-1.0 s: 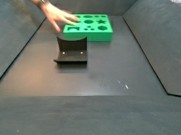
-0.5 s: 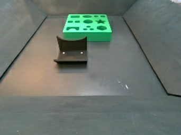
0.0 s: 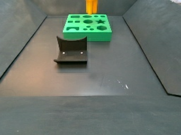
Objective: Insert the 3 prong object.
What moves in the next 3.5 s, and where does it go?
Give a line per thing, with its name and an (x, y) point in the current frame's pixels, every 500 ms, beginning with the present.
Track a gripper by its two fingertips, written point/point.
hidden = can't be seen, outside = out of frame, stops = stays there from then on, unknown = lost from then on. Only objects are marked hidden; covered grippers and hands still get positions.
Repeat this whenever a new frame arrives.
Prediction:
orange three-prong peg: (92, 0) (92, 9) (91, 14) (91, 15) (90, 15) (89, 15) (87, 19) (88, 24)
robot gripper: outside outside (84, 14)/(100, 15) (84, 14)/(99, 16) (84, 14)/(98, 17) (84, 14)/(96, 18) (82, 18)/(94, 22) (83, 23)/(96, 27)

